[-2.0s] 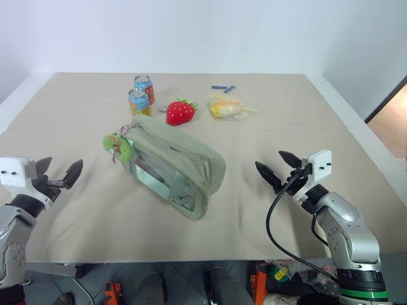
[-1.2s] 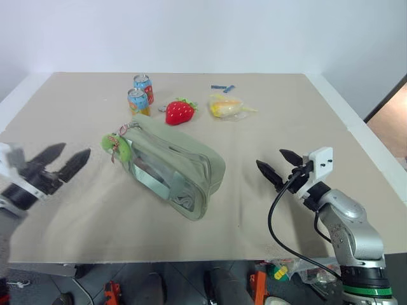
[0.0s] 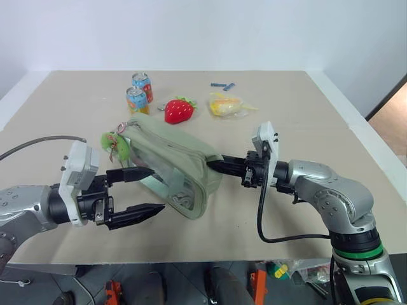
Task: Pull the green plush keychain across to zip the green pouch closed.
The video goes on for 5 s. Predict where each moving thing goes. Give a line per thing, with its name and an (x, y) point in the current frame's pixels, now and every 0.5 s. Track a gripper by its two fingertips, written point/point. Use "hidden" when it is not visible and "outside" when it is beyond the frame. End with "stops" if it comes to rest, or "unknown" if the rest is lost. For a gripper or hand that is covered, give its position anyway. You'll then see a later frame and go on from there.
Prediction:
green pouch with clear window: (172, 164) (194, 149) (200, 149) stops
green plush keychain: (116, 146) (146, 142) (152, 148) (152, 148) (151, 147) (153, 148) (152, 147) (163, 139) (190, 123) stops
left gripper: (155, 172)/(165, 206) (169, 175)/(179, 209) (174, 168)/(185, 201) (172, 159)/(185, 188) (162, 150)/(177, 177) (121, 146)/(142, 161) (131, 141)/(142, 150) (149, 138)/(151, 139) (176, 121)/(178, 123) (165, 102)/(182, 118) (126, 137)/(146, 154)
right gripper: (210, 158)/(207, 163) (235, 130)/(234, 134) (246, 101)/(240, 120) (262, 111)/(250, 130) (246, 140)/(240, 148) stops

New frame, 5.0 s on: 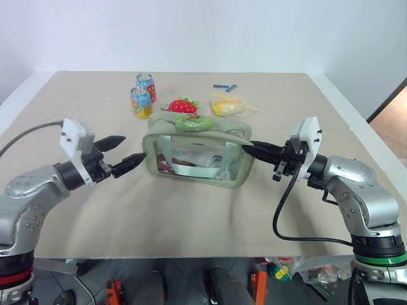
green pouch with clear window: (198, 149) (199, 149) (200, 149) (199, 149) (200, 150) (207, 150) (209, 150) (212, 150) (221, 149) (223, 152) (218, 151)
green plush keychain: (193, 124) (193, 124) (196, 122) (196, 123) (198, 123) (205, 124) (206, 124) (238, 122) (319, 119) (301, 152) (272, 168)
left gripper: (126, 137)/(146, 154) (144, 137)/(146, 140) (147, 134)/(151, 136) (149, 132)/(157, 138) (155, 133)/(158, 136) (160, 137)/(163, 139) (162, 138)/(165, 140) (165, 138)/(168, 140) (173, 138)/(176, 140) (173, 139)/(181, 144) (168, 136)/(181, 145)
right gripper: (244, 142)/(241, 146) (244, 142)/(241, 147) (245, 142)/(242, 147) (246, 141)/(242, 148) (253, 132)/(244, 149) (212, 102)/(206, 123) (199, 118)/(195, 132) (233, 118)/(230, 124) (314, 112)/(312, 116) (301, 134)/(297, 145) (278, 135)/(270, 154)

